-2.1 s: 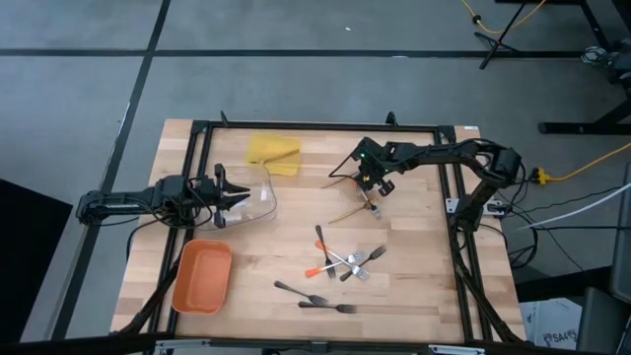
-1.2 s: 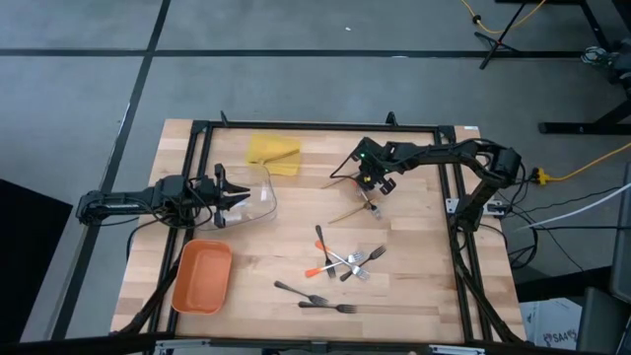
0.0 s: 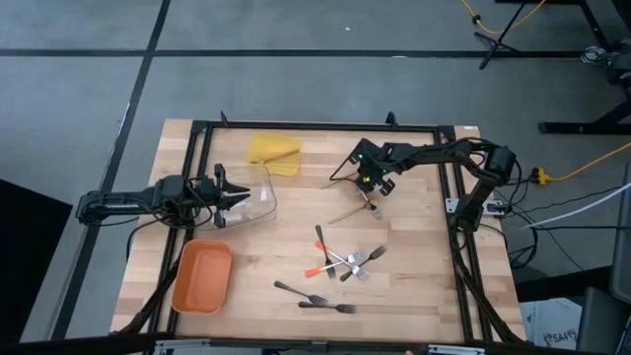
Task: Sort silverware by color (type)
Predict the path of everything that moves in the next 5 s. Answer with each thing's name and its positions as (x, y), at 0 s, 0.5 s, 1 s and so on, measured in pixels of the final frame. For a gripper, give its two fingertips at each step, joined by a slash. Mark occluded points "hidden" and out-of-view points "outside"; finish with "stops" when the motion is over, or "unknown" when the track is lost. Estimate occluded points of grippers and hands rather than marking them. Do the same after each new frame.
wooden fork: (366, 191) (366, 191) (362, 190) (352, 181) (333, 167) (316, 154) (308, 148) (300, 163) (298, 169) stops
robot's left gripper: (250, 191)/(250, 195) (250, 191)/(250, 195) (250, 191)/(250, 195) (250, 191)/(250, 195) (248, 184)/(249, 188) (238, 170)/(239, 174) (238, 166)/(238, 170) (256, 166)/(257, 170) (278, 169)/(279, 173) (291, 171)/(292, 175) (292, 171)/(293, 176)
robot's right gripper: (362, 180)/(361, 179) (362, 180)/(361, 180) (361, 180)/(361, 180) (355, 170)/(355, 170) (337, 162)/(337, 162) (313, 153)/(313, 153) (304, 151)/(304, 151) (297, 165)/(297, 165) (295, 169)/(295, 169) stops

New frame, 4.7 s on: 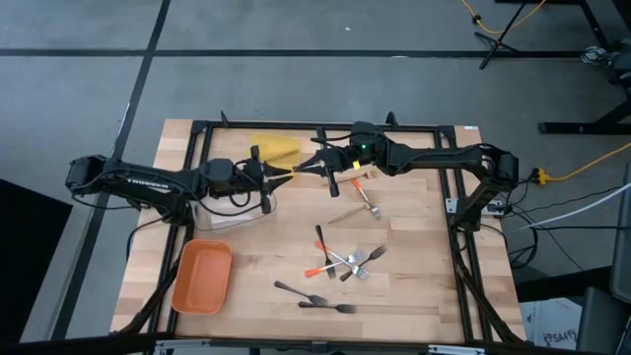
wooden fork: (298, 169) (297, 175) (296, 175) (295, 173) (293, 172) (291, 171) (280, 172) (261, 179) (245, 191) (237, 197) (233, 202)
robot's left gripper: (292, 172)/(293, 176) (292, 171)/(293, 175) (293, 174)/(294, 178) (294, 176)/(294, 177) (294, 176)/(294, 177) (293, 176)/(293, 176) (281, 179)/(281, 179) (252, 195)/(252, 195) (231, 212)/(231, 212) (224, 213)/(224, 213) (222, 216)/(222, 216)
robot's right gripper: (295, 169)/(295, 169) (292, 174)/(292, 174) (292, 176)/(292, 176) (291, 176)/(291, 176) (291, 175)/(291, 175) (292, 171)/(291, 164) (311, 173)/(310, 167) (316, 174)/(316, 168) (317, 175)/(317, 169) (317, 175)/(317, 169) (321, 165)/(321, 159)

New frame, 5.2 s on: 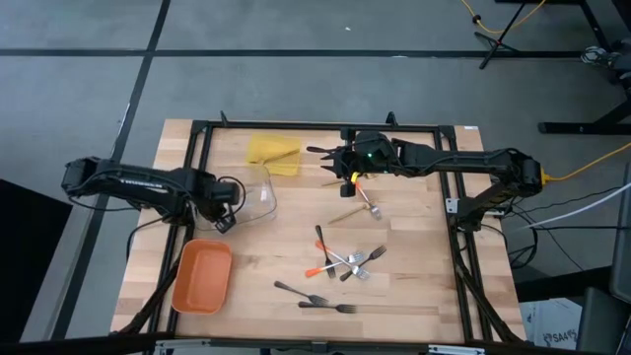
robot's left gripper: (221, 217)/(221, 217) (218, 217)/(218, 217) (218, 216)/(219, 218) (221, 216)/(222, 217) (236, 213)/(237, 215) (245, 205)/(246, 207) (246, 202)/(247, 204) (247, 201)/(248, 202) (247, 200)/(248, 202) (248, 200)/(249, 202) (253, 199)/(254, 201)
robot's right gripper: (321, 165)/(321, 160) (321, 165)/(321, 160) (322, 166)/(322, 160) (337, 164)/(337, 159) (353, 171)/(354, 166) (362, 184)/(365, 180) (365, 190)/(368, 187) (363, 193)/(366, 190) stops

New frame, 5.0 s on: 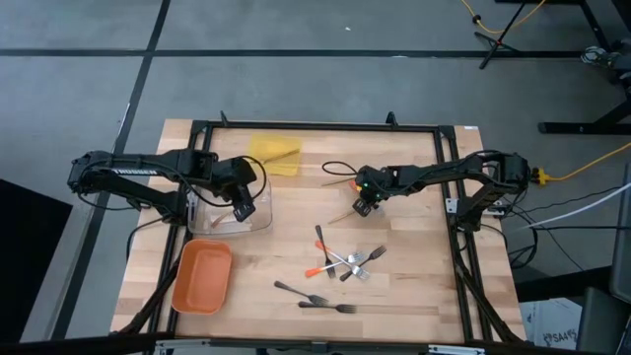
orange-handled metal fork: (367, 199) (367, 198) (354, 191) (336, 191) (332, 191) (335, 198) (334, 202) stops
robot's left gripper: (253, 199)/(254, 201) (263, 197)/(263, 198) (276, 190)/(276, 192) (289, 180)/(289, 182) (303, 181)/(304, 188) (318, 181)/(319, 188) (317, 190)/(317, 197) (315, 192)/(315, 198) stops
robot's right gripper: (362, 196)/(363, 194) (362, 195)/(362, 195) (345, 188)/(345, 188) (327, 187)/(327, 187) (327, 190)/(327, 190) (327, 195)/(327, 195) (325, 203)/(325, 203) (325, 202)/(325, 202) stops

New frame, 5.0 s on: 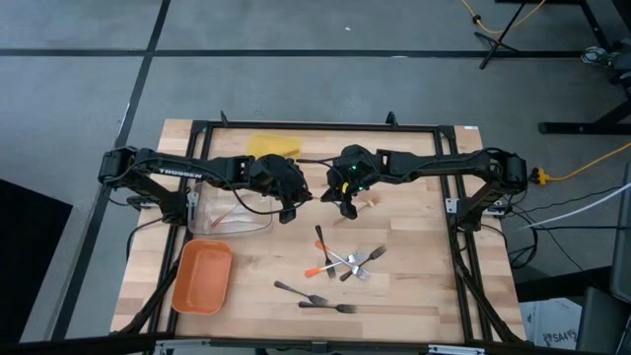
orange-handled metal fork: (329, 201) (329, 200) (329, 199) (306, 196) (282, 193) (264, 193) (253, 196) (243, 200) (240, 205) (239, 210) (237, 212)
robot's left gripper: (312, 196)/(312, 198) (312, 197)/(312, 197) (312, 197)/(312, 197) (308, 196)/(308, 196) (278, 190)/(278, 190) (241, 193)/(241, 193) (226, 193)/(226, 193) (234, 198)/(234, 198) (233, 204)/(233, 204) (228, 210)/(229, 210) (223, 214)/(223, 214)
robot's right gripper: (321, 200)/(321, 200) (321, 200)/(321, 200) (321, 198)/(321, 197) (322, 198)/(322, 191) (328, 179)/(328, 173) (329, 174)/(330, 168) stops

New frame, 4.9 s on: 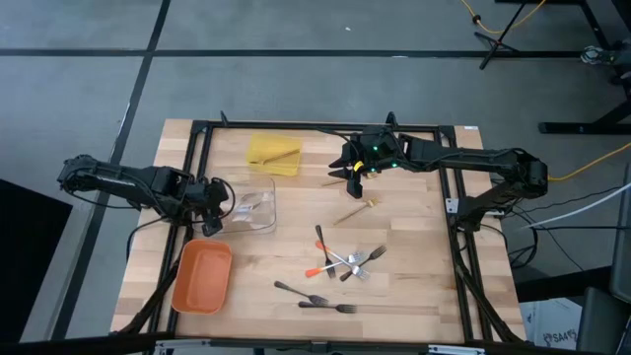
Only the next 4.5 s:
robot's left gripper: (223, 214)/(223, 214) (222, 217)/(222, 218) (221, 219)/(221, 220) (221, 220)/(221, 221) (220, 221)/(221, 221) (221, 221)/(221, 221) (220, 219)/(221, 223) (220, 220)/(221, 224) (228, 221)/(229, 225) (240, 219)/(241, 223)

